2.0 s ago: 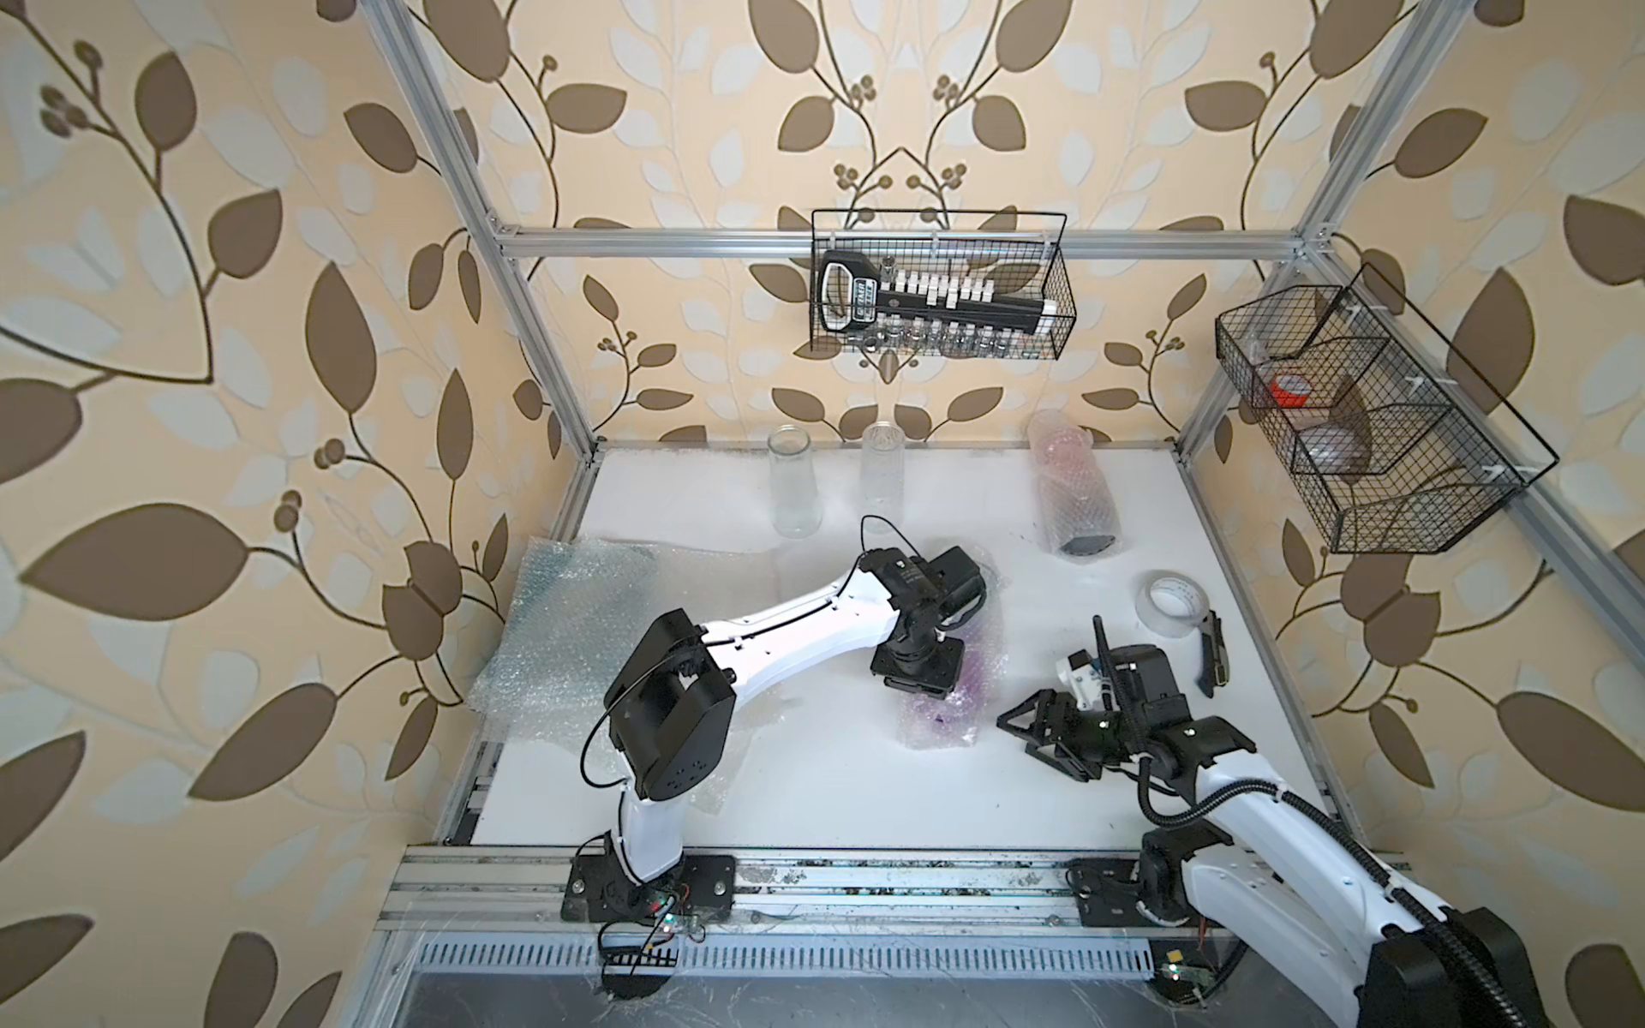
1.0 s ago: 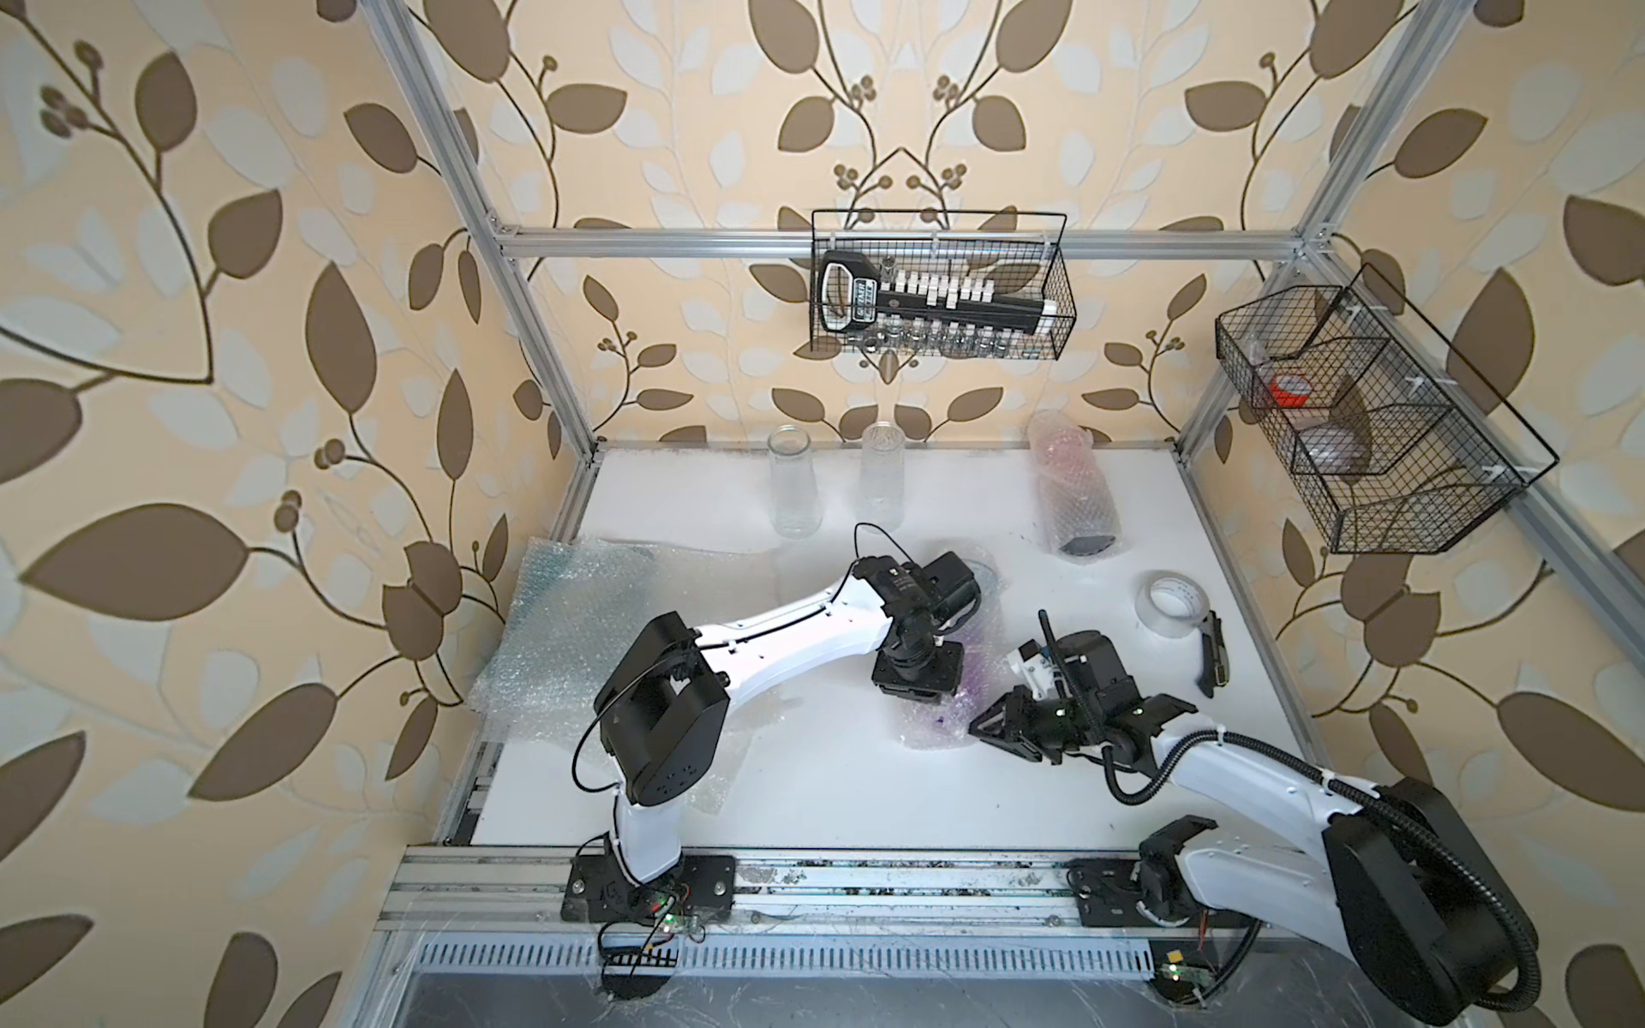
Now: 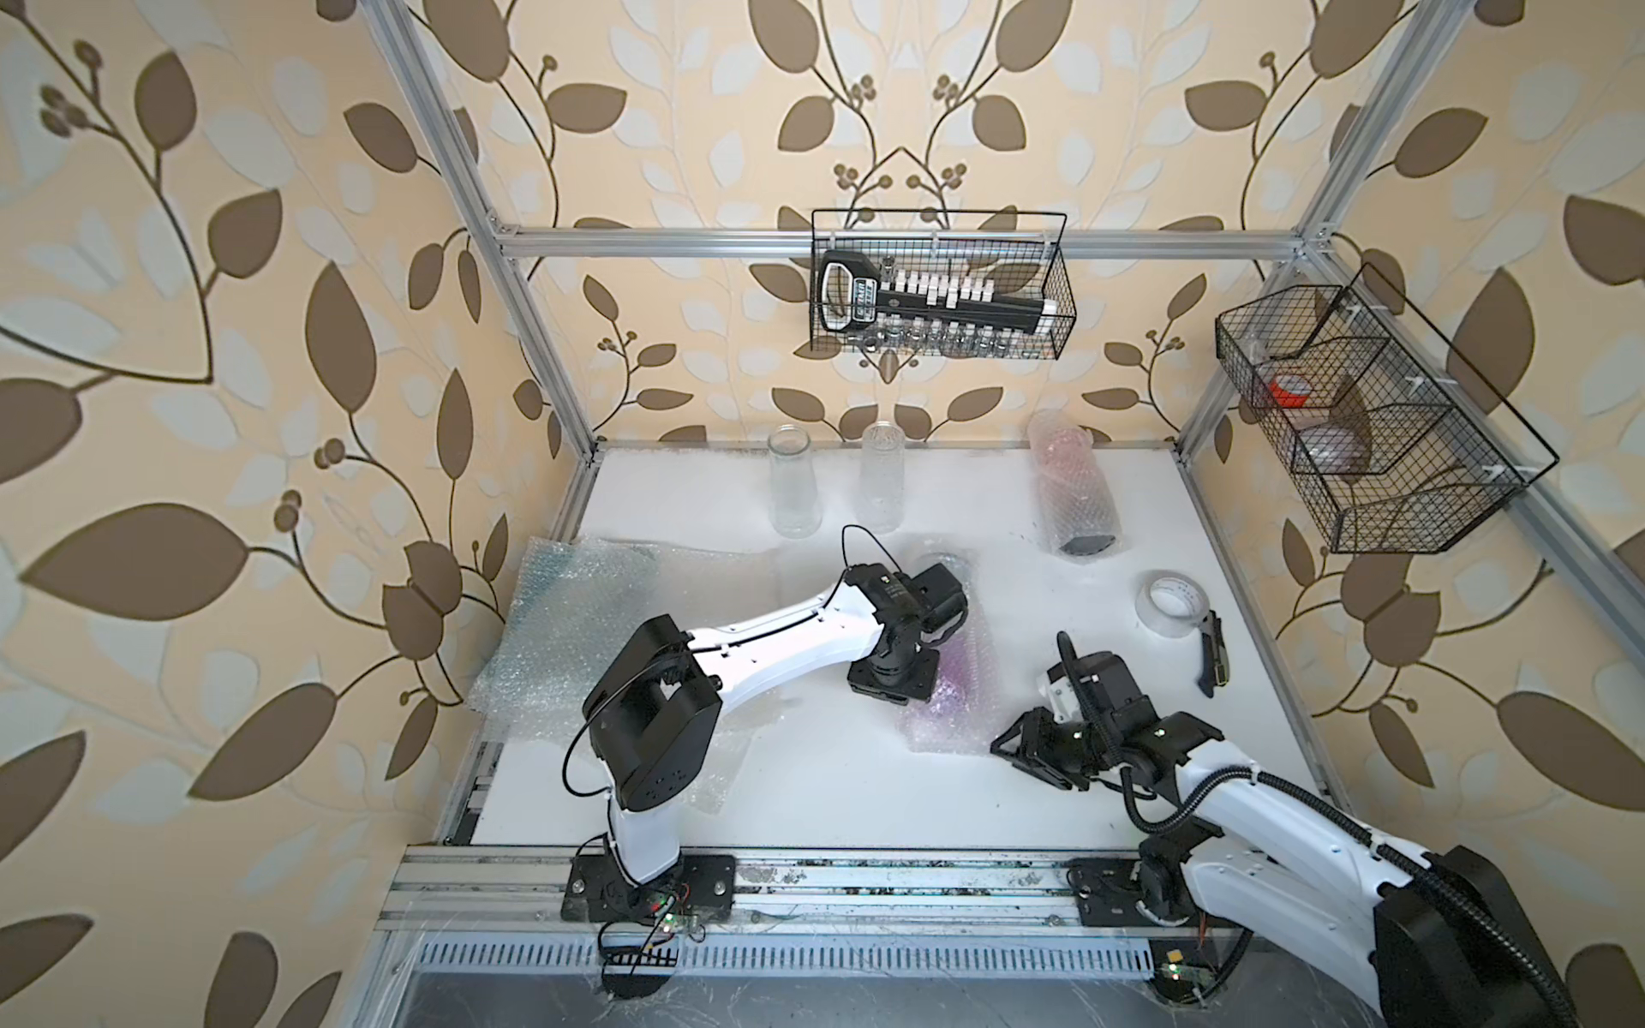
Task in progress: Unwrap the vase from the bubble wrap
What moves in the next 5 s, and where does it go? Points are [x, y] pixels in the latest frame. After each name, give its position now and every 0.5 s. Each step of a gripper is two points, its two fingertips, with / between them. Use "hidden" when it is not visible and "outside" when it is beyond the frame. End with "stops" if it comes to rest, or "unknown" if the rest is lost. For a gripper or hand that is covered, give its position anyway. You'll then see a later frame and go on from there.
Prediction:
purple and blue glass vase: [943, 655] [940, 666] [938, 668] [938, 668] [932, 668] [921, 669] stops
clear bubble wrap sheet: [943, 653] [941, 667] [941, 671] [940, 670] [933, 669] [924, 672] [921, 672] [919, 673] [923, 681] stops
robot's left gripper: [900, 697]/[901, 697] [890, 717]/[891, 717] [891, 720]/[892, 720] [892, 720]/[893, 720] [878, 708]/[909, 713] [903, 613]/[944, 614] [924, 611]/[928, 611] [891, 611]/[892, 611] [857, 611]/[906, 614] [923, 609]/[977, 633] [919, 627]/[949, 645]
robot's right gripper: [992, 749]/[1013, 762] [998, 649]/[1026, 665] [972, 611]/[996, 623] [967, 622]/[985, 629] [973, 622]/[974, 622] [966, 618]/[967, 619] [962, 621]/[963, 621] [989, 627]/[990, 628] [994, 632]/[1017, 640] [1006, 649]/[1039, 662] [1004, 673]/[1036, 689]

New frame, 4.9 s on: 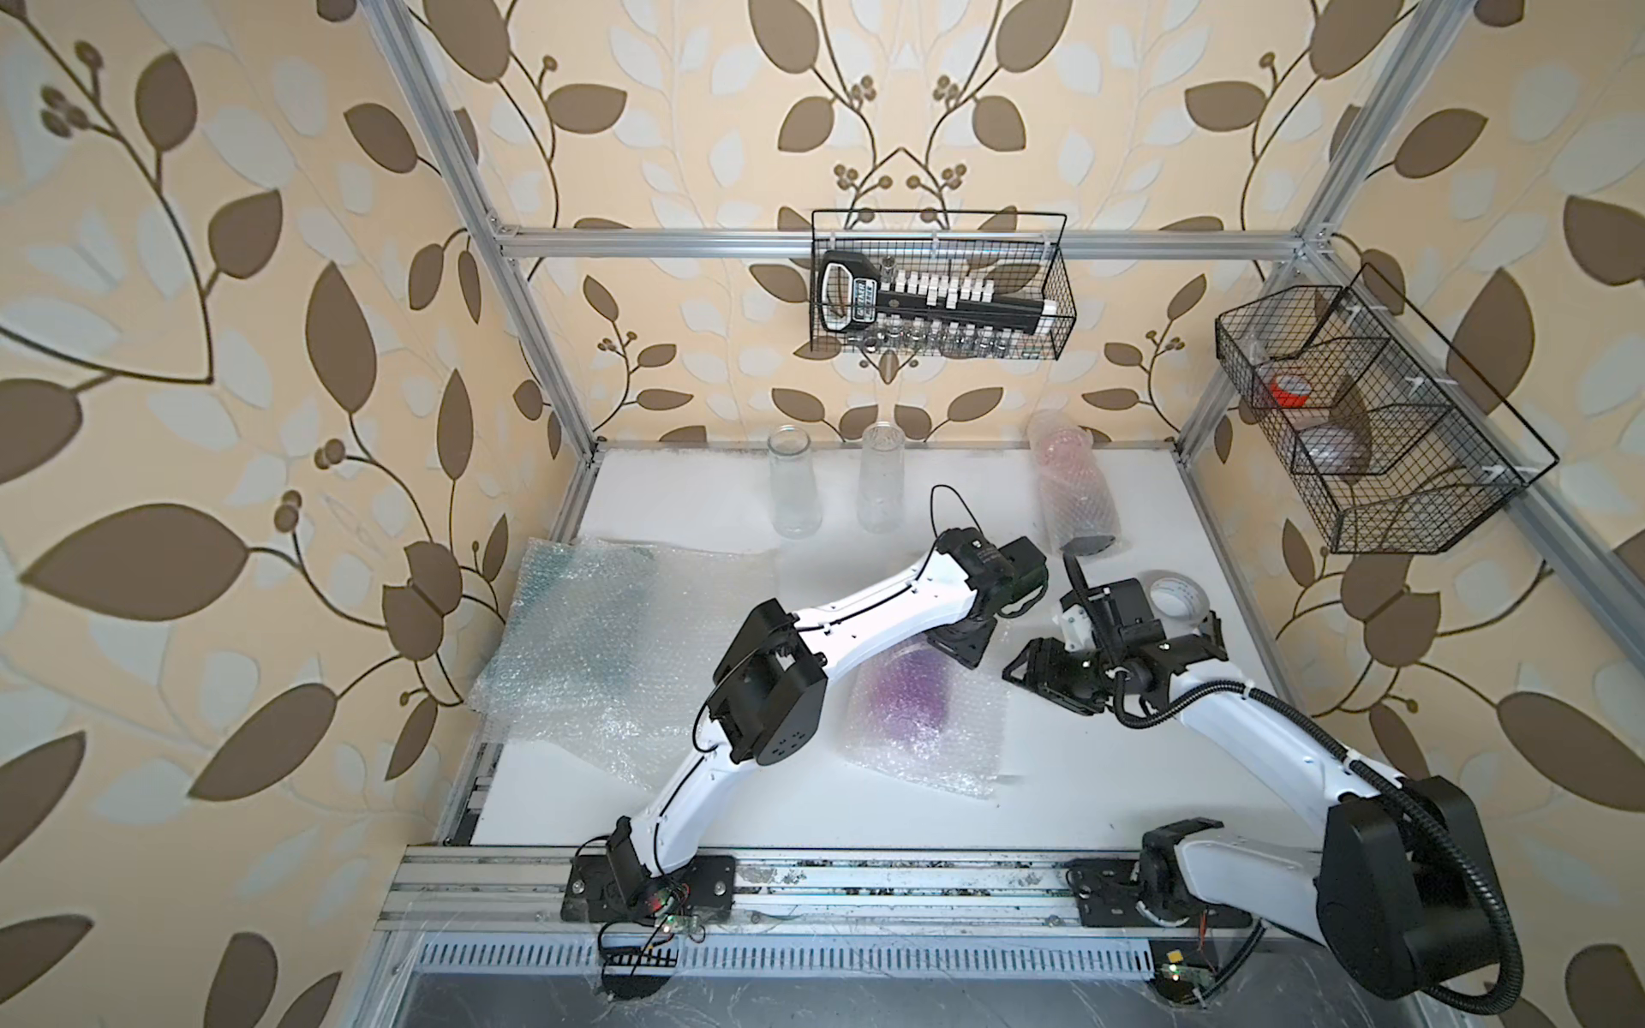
purple and blue glass vase: [915, 666] [917, 668] [930, 666] [942, 666] [964, 666] [966, 668] [966, 668] [974, 666] [982, 668] [986, 661] [987, 598]
clear bubble wrap sheet: [925, 686] [928, 689] [920, 689] [896, 681] [871, 684] stops
robot's left gripper: [916, 626]/[956, 650] [932, 633]/[934, 633] [889, 617]/[890, 617] [792, 627]/[793, 627] [728, 630]/[785, 631] [744, 639]/[812, 637] [753, 668]/[822, 663] [761, 667]/[829, 660] [765, 680]/[833, 673] [776, 691]/[841, 683] [785, 708]/[850, 699]
robot's right gripper: [1004, 675]/[1036, 690] [1004, 671]/[1036, 687] [1002, 647]/[1033, 661] [988, 639]/[1019, 650] [980, 640]/[1021, 653] [953, 604]/[1007, 615] [934, 624]/[989, 629] [937, 631]/[977, 633] [943, 632]/[982, 634] [946, 606]/[983, 606] [958, 563]/[992, 550]

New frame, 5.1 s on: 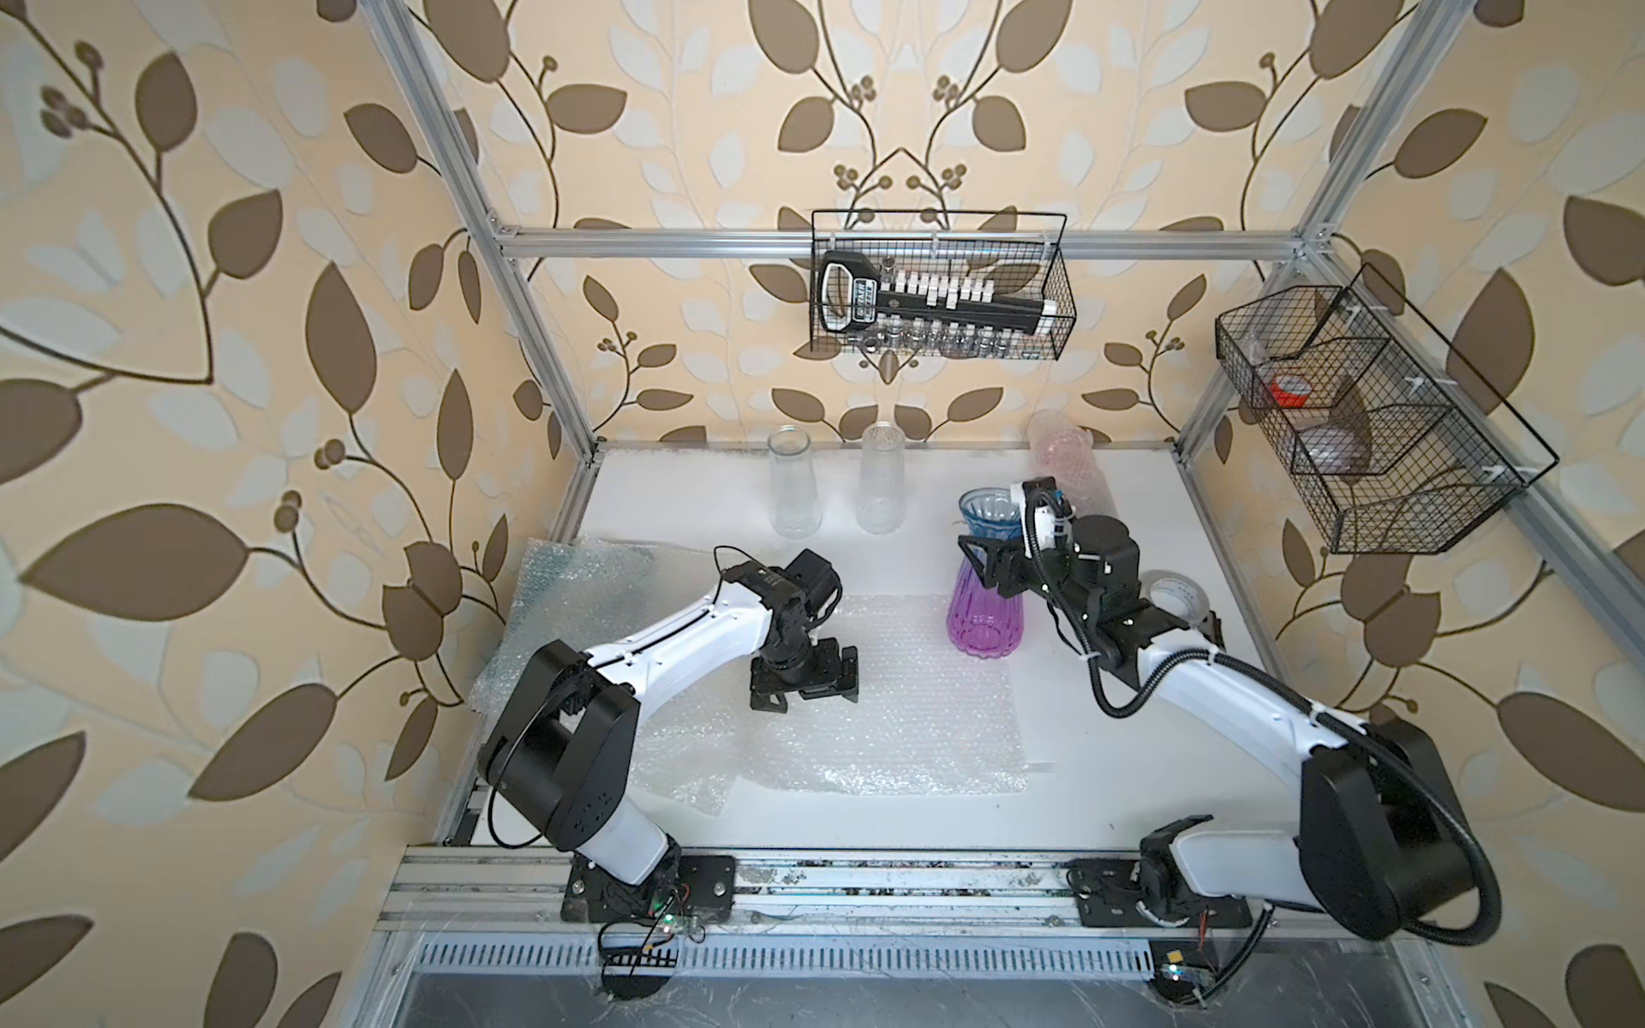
purple and blue glass vase: [987, 576] [972, 509] [961, 490] stops
clear bubble wrap sheet: [874, 694] [874, 694] [874, 694] [874, 694] [874, 694] [874, 694] [874, 694] [876, 694] [884, 693] [857, 678] [758, 642]
robot's left gripper: [790, 708]/[855, 699] [804, 707]/[869, 697] [805, 710]/[869, 701] [804, 710]/[868, 701] [792, 701]/[857, 695] [779, 693]/[846, 689] [711, 664]/[776, 648] [742, 681]/[784, 669] [766, 678]/[768, 678] [755, 651]/[755, 651] [650, 595]/[652, 594]
robot's right gripper: [962, 538]/[995, 525] [953, 474]/[985, 460] [939, 463]/[969, 445] [931, 459]/[978, 430] [941, 474]/[990, 443] [950, 498]/[1000, 466] [984, 499]/[1040, 475] [990, 563]/[1048, 548] [1001, 575]/[1061, 561] [996, 561]/[1057, 546] [984, 544]/[1043, 527]

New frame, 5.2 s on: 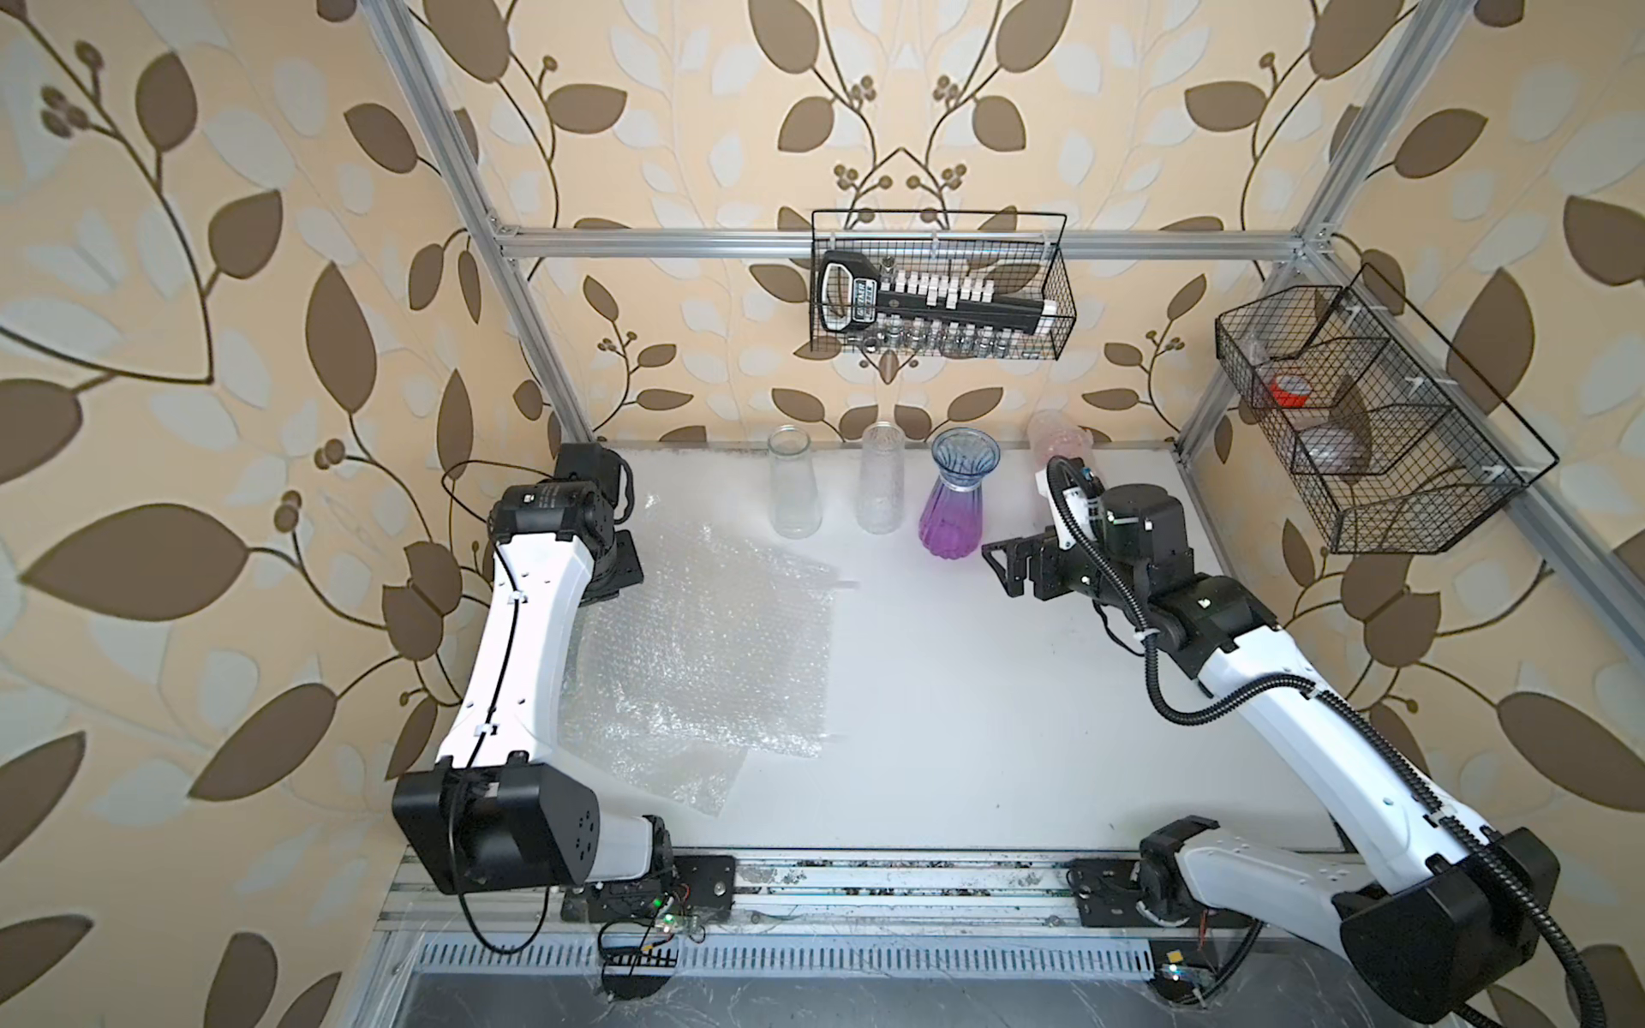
clear bubble wrap sheet: [712, 632] [698, 632] [684, 632] stops
pink and grey vase in bubble wrap: [1072, 486] [1072, 486] [1072, 486] [1072, 486] [1072, 486] [1068, 484] [1067, 511] [1053, 579] [1040, 625] stops
robot's left gripper: [596, 590]/[598, 590] [542, 594]/[578, 584] [636, 579]/[706, 562] [756, 617]/[824, 611] [750, 630]/[819, 622] [748, 634]/[818, 623] [748, 643]/[816, 633] [757, 649]/[824, 640] [784, 646]/[848, 635] [789, 642]/[851, 631] [860, 637]/[922, 628]
robot's right gripper: [985, 549]/[1043, 533] [1025, 549]/[1087, 553] [1083, 539]/[1140, 569] [1090, 527]/[1128, 565] [1087, 513]/[1105, 538] [1088, 521]/[1091, 525] [1089, 540]/[1090, 542] [1058, 623]/[1060, 625] [1024, 685]/[1035, 693] [1035, 641]/[1085, 657] [1083, 595]/[1132, 625]

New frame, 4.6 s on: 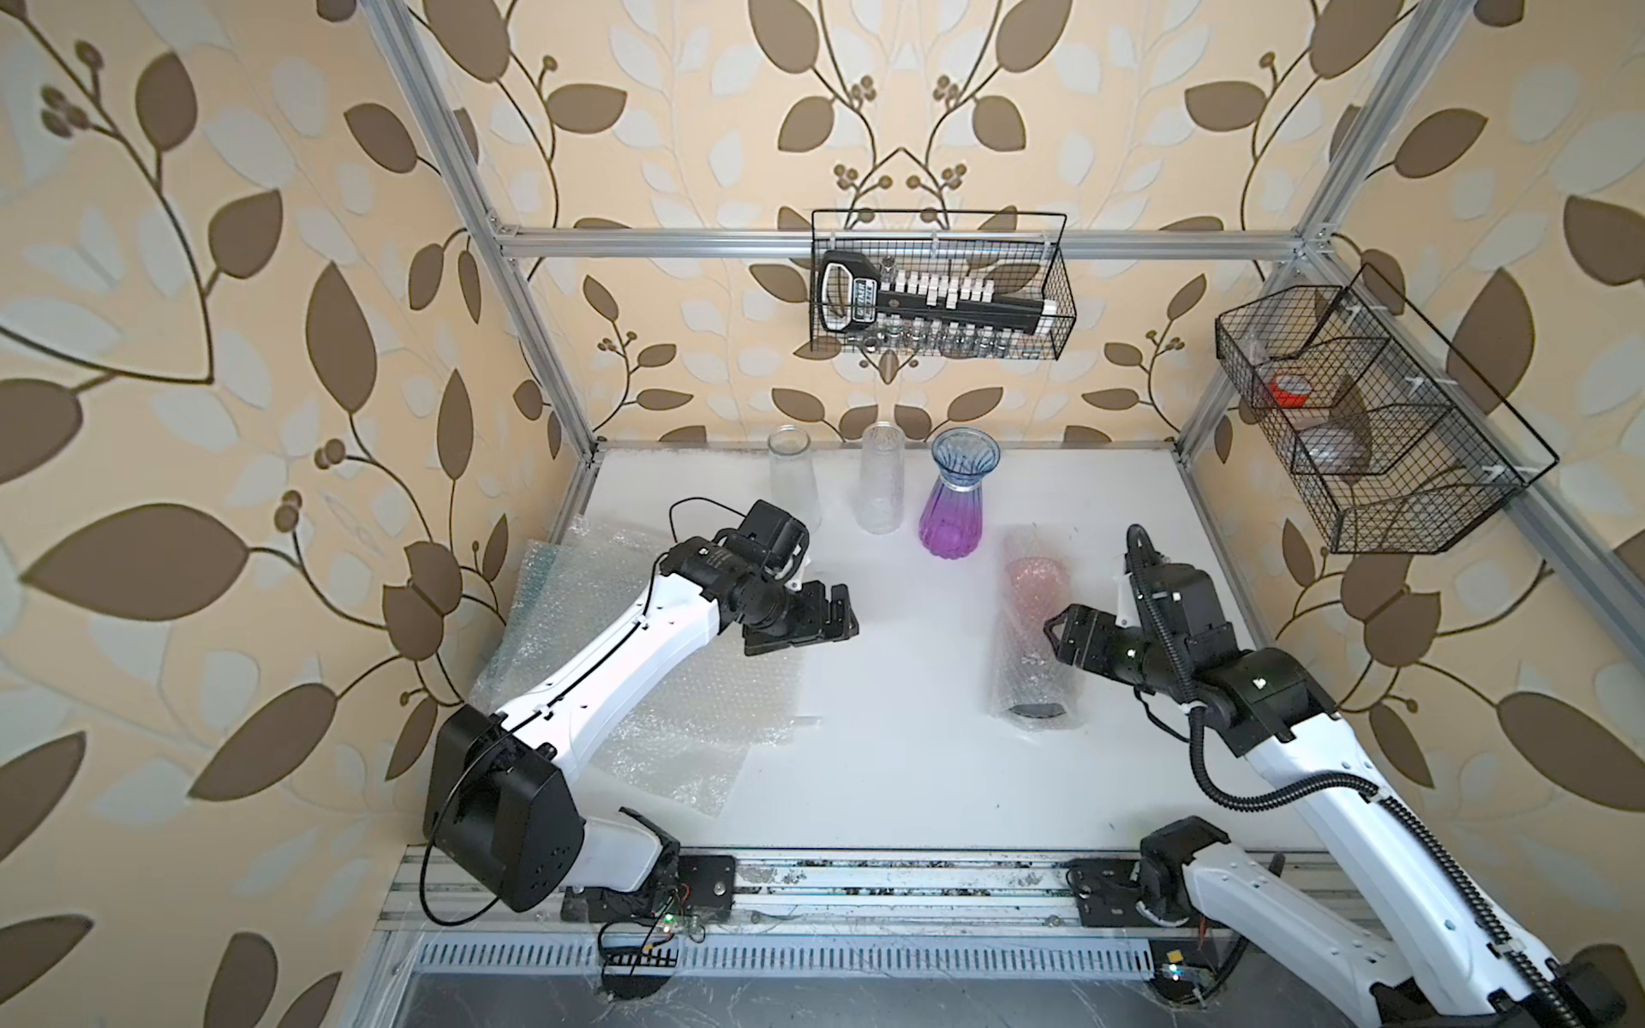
pink and grey vase in bubble wrap: [1036, 632] [1036, 632] [1031, 634] [985, 655] [950, 673] [946, 676] stops
robot's left gripper: [793, 641]/[856, 630] [878, 627]/[939, 617] [889, 637]/[949, 624] [861, 667]/[919, 657] [846, 674]/[903, 663] [895, 677]/[963, 684] [902, 698]/[947, 706] [905, 700]/[938, 706] [905, 700]/[937, 706] [880, 698]/[942, 715] [903, 727]/[951, 747]
robot's right gripper: [1047, 628]/[1099, 645] [1074, 594]/[1119, 624] [1020, 608]/[1060, 631] [963, 643]/[1001, 654] [923, 645]/[962, 662] [994, 656]/[1033, 682] [996, 707]/[1026, 726] [988, 746]/[1014, 758] [987, 744]/[1001, 749] [989, 738]/[991, 739] [986, 738]/[987, 738]

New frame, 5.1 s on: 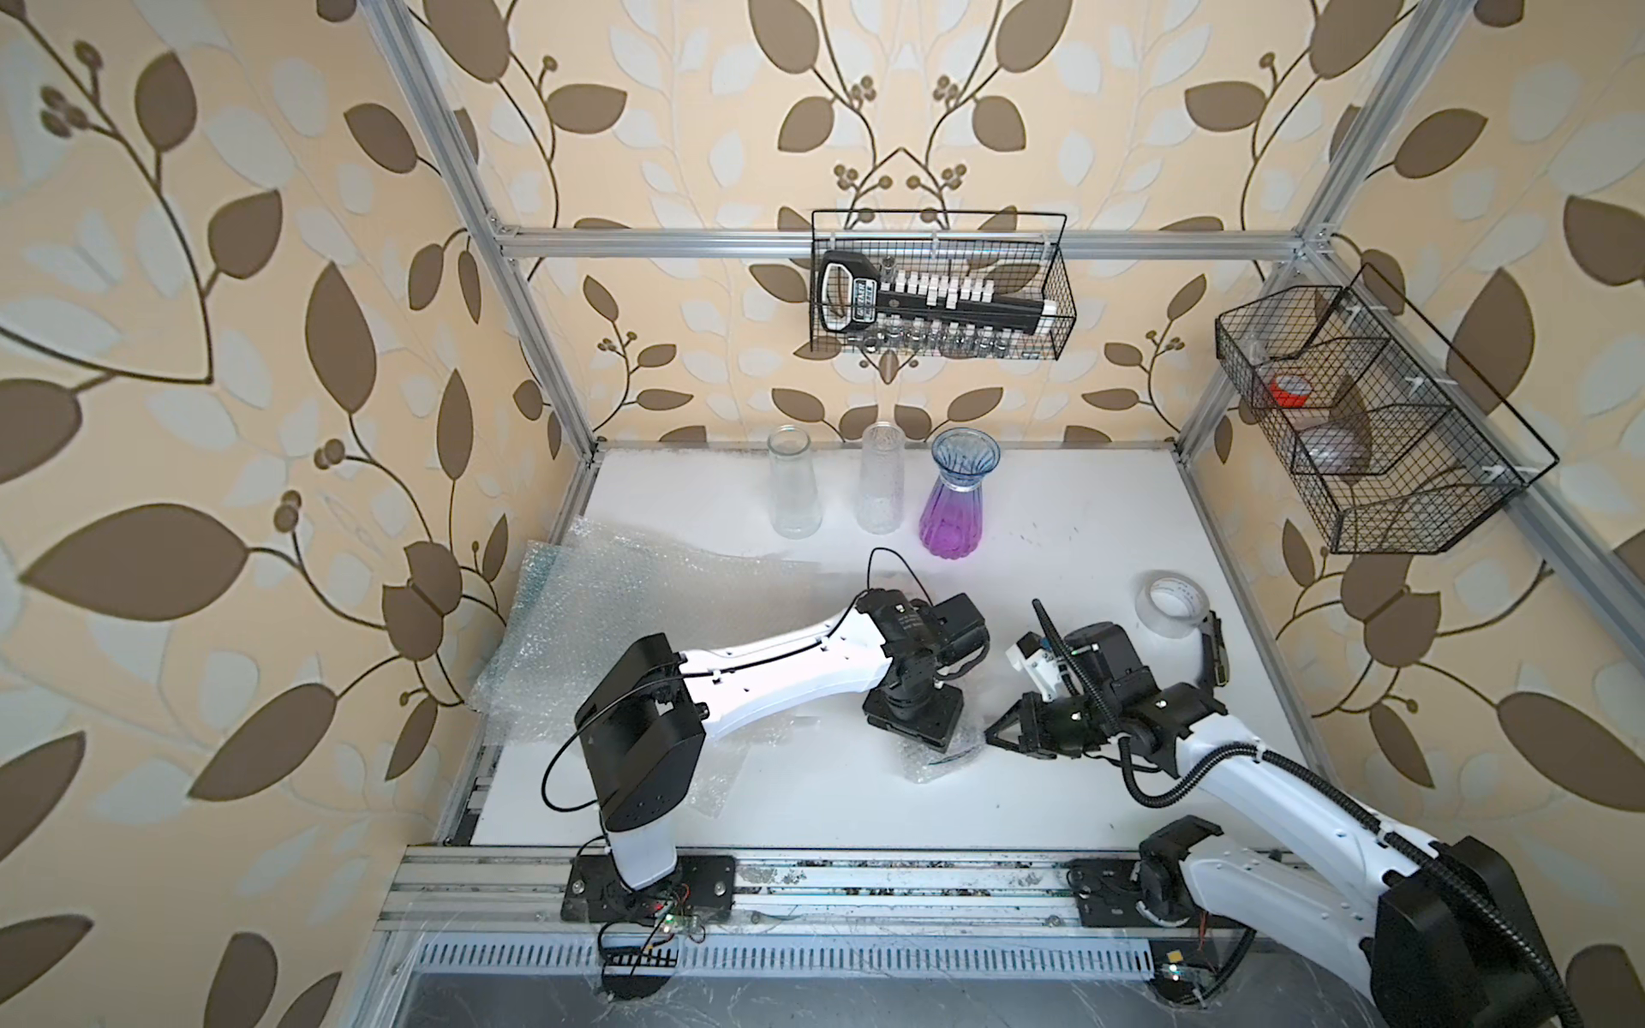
pink and grey vase in bubble wrap: [933, 678] [931, 673] [930, 669] [932, 668] [938, 671] [957, 666] [963, 666] [945, 674] stops
robot's left gripper: [906, 730]/[943, 745] [920, 743]/[922, 743] [911, 730]/[912, 730] [889, 731]/[891, 732] [874, 717]/[905, 727] [872, 628]/[930, 619] [921, 620]/[979, 613] [914, 640]/[944, 637] [917, 634]/[928, 633] stops
robot's right gripper: [985, 737]/[987, 737] [986, 732]/[987, 732] [998, 721]/[999, 722] [1004, 724]/[1018, 729] [977, 640]/[1013, 644] [964, 605]/[999, 607] [977, 633]/[1008, 640] [952, 658]/[980, 665] [985, 651]/[1015, 658] [972, 650]/[999, 652] [969, 651]/[978, 651]

